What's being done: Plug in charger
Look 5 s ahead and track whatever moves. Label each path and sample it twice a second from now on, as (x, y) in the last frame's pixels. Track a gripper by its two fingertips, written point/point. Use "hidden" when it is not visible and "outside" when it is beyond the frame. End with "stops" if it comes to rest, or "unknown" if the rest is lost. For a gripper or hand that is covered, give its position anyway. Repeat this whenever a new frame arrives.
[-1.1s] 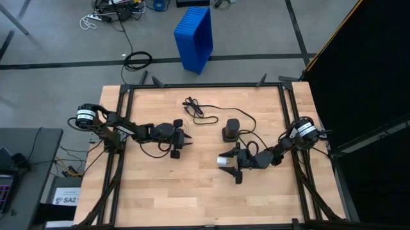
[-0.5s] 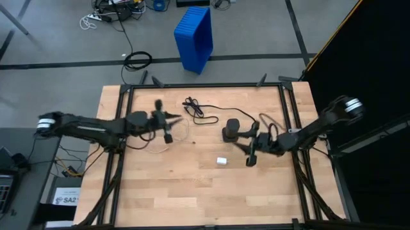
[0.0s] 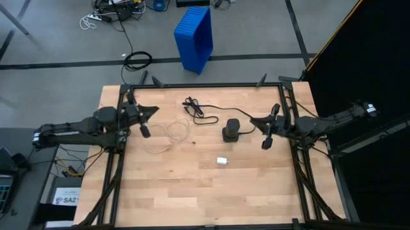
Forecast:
robot's left gripper: (159, 108)/(159, 108) (148, 107)/(148, 107) (155, 115)/(155, 115) (155, 115)/(155, 115) (159, 121)/(159, 121) stops
robot's right gripper: (250, 120)/(250, 119) (250, 121)/(250, 121) (250, 125)/(250, 125) (261, 114)/(261, 114) (255, 124)/(255, 124) stops

